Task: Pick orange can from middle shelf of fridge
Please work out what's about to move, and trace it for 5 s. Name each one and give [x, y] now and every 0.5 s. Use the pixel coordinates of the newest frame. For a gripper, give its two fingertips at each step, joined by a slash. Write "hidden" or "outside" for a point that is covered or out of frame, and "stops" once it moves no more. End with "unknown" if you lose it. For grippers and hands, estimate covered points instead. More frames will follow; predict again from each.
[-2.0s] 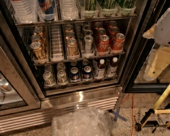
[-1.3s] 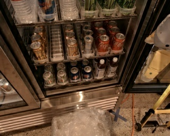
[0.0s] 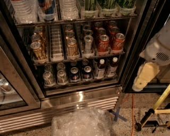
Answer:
robot gripper: [136, 90]/[140, 55] [127, 100]/[130, 65] [124, 106]/[126, 71] [120, 106]/[121, 69] [118, 105]/[118, 68] [109, 108]/[108, 68] [101, 111]/[96, 69] [107, 116]/[102, 77] [111, 117]/[107, 83] [115, 117]/[112, 88] [118, 116]/[117, 93]

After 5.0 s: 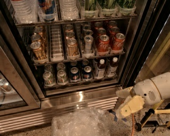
robot gripper: [118, 116]/[117, 93] [116, 126]/[126, 101] [113, 135]/[134, 109] [111, 135]/[137, 109] [109, 135]/[140, 108] [108, 117]/[142, 100] [109, 100]/[146, 92] [109, 91]/[145, 87] [104, 90]/[140, 84] [97, 92]/[133, 82] [90, 96]/[126, 81]

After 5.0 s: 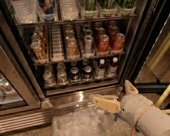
robot gripper: [90, 96]/[126, 81] [90, 101]/[128, 82] [93, 107]/[131, 86] [90, 107]/[128, 85] [79, 102]/[116, 80] [72, 100]/[110, 78] [70, 100]/[107, 79] [72, 98]/[109, 79] [74, 98]/[111, 79] [76, 94]/[114, 76] [79, 90]/[117, 73]

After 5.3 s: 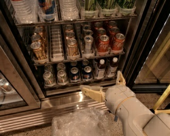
robot gripper: [80, 87]/[119, 71] [78, 85]/[116, 70] [76, 82]/[114, 68] [72, 85]/[108, 70] [69, 85]/[105, 70] [65, 82]/[101, 69] [66, 79]/[102, 68] [68, 77]/[103, 67] [69, 73]/[103, 65] [65, 70]/[99, 63] [63, 68]/[96, 61]

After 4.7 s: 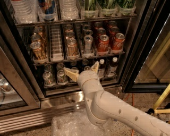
robot gripper: [64, 69]/[98, 62] [62, 67]/[96, 60] [57, 69]/[91, 61] [50, 71]/[85, 62] [43, 74]/[79, 64] [39, 76]/[75, 65] [39, 75]/[76, 65] [45, 74]/[81, 65] [48, 72]/[86, 66] [50, 72]/[87, 66] [54, 69]/[83, 65]

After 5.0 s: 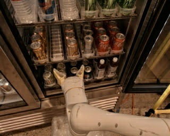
robot gripper: [54, 69]/[83, 65] [61, 67]/[76, 65] [57, 68]/[80, 65] [54, 69]/[84, 65] [55, 69]/[85, 66] [55, 71]/[91, 66] [56, 71]/[94, 67] [56, 69]/[92, 64] [57, 65]/[88, 62] [59, 63]/[86, 61] [67, 60]/[79, 59]

